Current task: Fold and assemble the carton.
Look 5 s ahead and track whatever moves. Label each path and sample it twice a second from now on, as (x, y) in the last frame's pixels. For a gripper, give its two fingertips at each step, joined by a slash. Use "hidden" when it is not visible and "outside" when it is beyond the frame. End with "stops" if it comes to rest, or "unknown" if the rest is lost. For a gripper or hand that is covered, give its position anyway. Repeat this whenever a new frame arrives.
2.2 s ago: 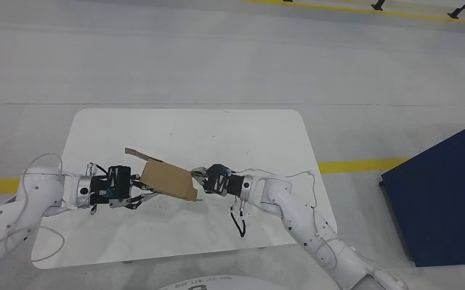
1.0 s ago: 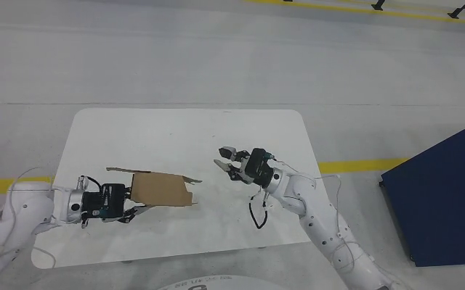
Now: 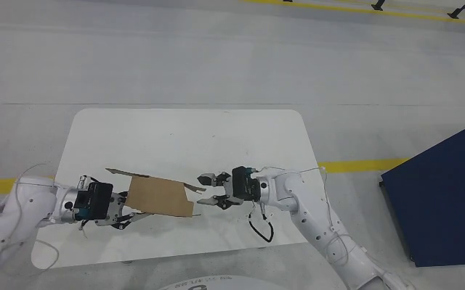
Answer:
brown cardboard carton: (158, 195) (156, 194) (154, 193) (156, 190) (160, 187) (162, 182) (166, 188) (169, 187) stops
left gripper: (153, 214)/(155, 199) (151, 213)/(153, 198) (150, 211)/(151, 197) (152, 208)/(153, 193) (155, 204)/(156, 190) (157, 199)/(158, 185) (160, 204)/(161, 190) (162, 204)/(163, 190) stops
right gripper: (198, 178)/(196, 202) (208, 165)/(200, 199) (218, 152)/(203, 196) (220, 147)/(198, 194) (215, 152)/(192, 200) (217, 151)/(193, 198) (219, 149)/(194, 192) (215, 151)/(194, 199) (220, 147)/(198, 194) (235, 130)/(213, 169) (219, 142)/(202, 185)

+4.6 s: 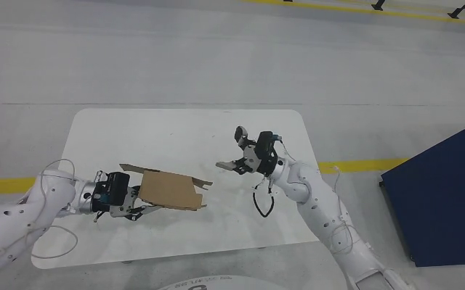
brown cardboard carton: (169, 190) (169, 191) (169, 191) (169, 193) (167, 196) (168, 196) (170, 198) (171, 198) (171, 199) (173, 198) (172, 195)
left gripper: (163, 207)/(164, 191) (163, 207)/(164, 191) (164, 208)/(165, 192) (164, 210)/(165, 194) (162, 215)/(164, 197) (163, 214)/(166, 197) (167, 216)/(168, 199) (167, 216)/(169, 199) (166, 217)/(169, 200) (169, 216)/(171, 200) (167, 213)/(169, 196)
right gripper: (238, 127)/(216, 165) (214, 146)/(199, 191) (217, 143)/(203, 188) (217, 141)/(204, 186) (210, 144)/(199, 186) (201, 152)/(195, 197) (198, 149)/(192, 192) (205, 147)/(197, 192) (203, 150)/(196, 196) (197, 151)/(193, 196) (206, 146)/(201, 192)

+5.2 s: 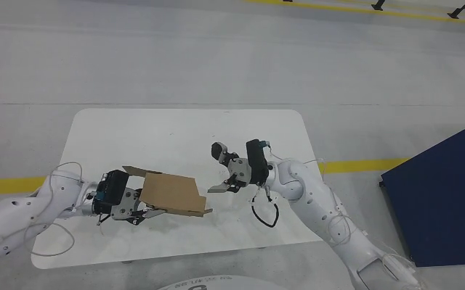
brown cardboard carton: (170, 193) (169, 192) (168, 191) (167, 194) (173, 196) (172, 194) (171, 192) (171, 190) (166, 180) (162, 174) (163, 176)
left gripper: (166, 211)/(167, 194) (165, 210)/(166, 193) (164, 209)/(166, 192) (167, 212)/(168, 196) (169, 213)/(171, 196) (168, 211)/(171, 194) (168, 208)/(170, 192) (168, 207)/(169, 190) (164, 198)/(164, 181) stops
right gripper: (214, 144)/(207, 191) (210, 147)/(202, 194) (206, 150)/(196, 197) (204, 151)/(194, 197) (201, 153)/(192, 198) (203, 153)/(192, 199) (205, 152)/(192, 199) (204, 150)/(192, 196) (218, 140)/(203, 184) (220, 138)/(205, 180) (214, 143)/(202, 185)

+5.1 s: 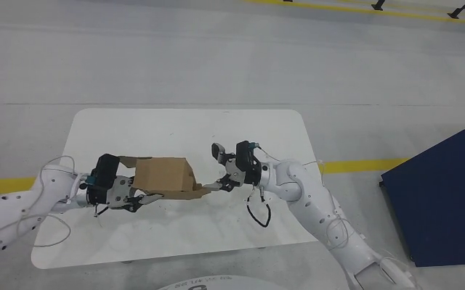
brown cardboard carton: (164, 177) (166, 181) (166, 176) (166, 173) (166, 169) (166, 167) (170, 170) (172, 171) (175, 168) (179, 174) (181, 178)
left gripper: (163, 196)/(163, 178) (163, 200)/(164, 183) (166, 194)/(165, 177) (164, 190)/(163, 173) (163, 185)/(161, 170) (162, 181)/(159, 167) (168, 183)/(165, 169) (172, 183)/(168, 170) (173, 177)/(169, 165) (179, 183)/(175, 171) (182, 187)/(178, 174)
right gripper: (214, 144)/(203, 186) (203, 149)/(193, 194) (213, 143)/(201, 187) (220, 137)/(205, 179) (226, 132)/(209, 172) (232, 128)/(211, 165) (223, 131)/(207, 170) (214, 137)/(202, 177) (228, 127)/(211, 164) (232, 123)/(213, 156) (227, 126)/(211, 160)

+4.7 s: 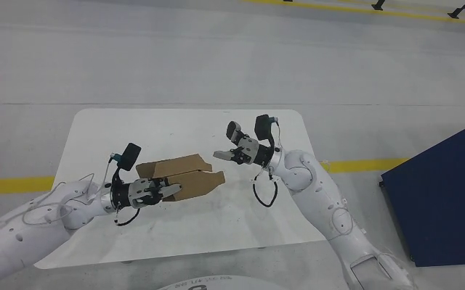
brown cardboard carton: (181, 178) (181, 178) (182, 178) (181, 174) (179, 169) (179, 170) (178, 171) (174, 171) (175, 172) (177, 175) (177, 176)
left gripper: (182, 187)/(178, 174) (182, 187)/(178, 174) (182, 188)/(179, 175) (180, 183)/(177, 170) (178, 178)/(174, 166) (178, 179)/(174, 168) (178, 180)/(174, 169) (175, 180)/(172, 168) (175, 183)/(172, 170) (176, 185)/(174, 172) (177, 186)/(175, 173)
right gripper: (231, 123)/(213, 154) (224, 129)/(210, 163) (217, 135)/(206, 172) (226, 133)/(213, 171) (236, 130)/(220, 169) (232, 132)/(218, 172) (227, 134)/(216, 176) (223, 138)/(215, 180) (212, 153)/(209, 192) (203, 168)/(204, 188) (200, 169)/(201, 193)

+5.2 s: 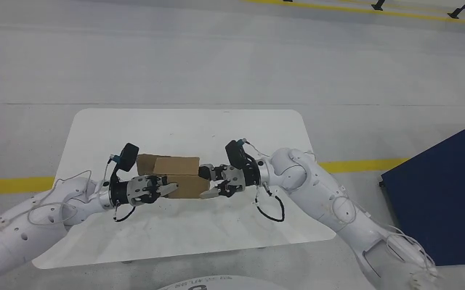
brown cardboard carton: (177, 176) (177, 175) (175, 174) (175, 173) (173, 173) (171, 173) (173, 163) (177, 156) (182, 160) (175, 157) (176, 159)
left gripper: (178, 186)/(175, 173) (178, 185)/(175, 172) (178, 183)/(175, 170) (177, 183)/(174, 170) (177, 183)/(173, 170) (177, 183)/(172, 170) (174, 169)/(169, 161) (171, 157)/(167, 152) (174, 161)/(172, 158) (162, 151)/(167, 157) (164, 153)/(168, 159)
right gripper: (199, 170)/(199, 196) (204, 160)/(206, 200) (201, 162)/(203, 197) (199, 165)/(199, 186) (200, 161)/(201, 177) (203, 158)/(203, 172) (209, 145)/(210, 169) (216, 131)/(217, 164) (219, 125)/(219, 156) (220, 121)/(216, 150) (220, 118)/(216, 147)

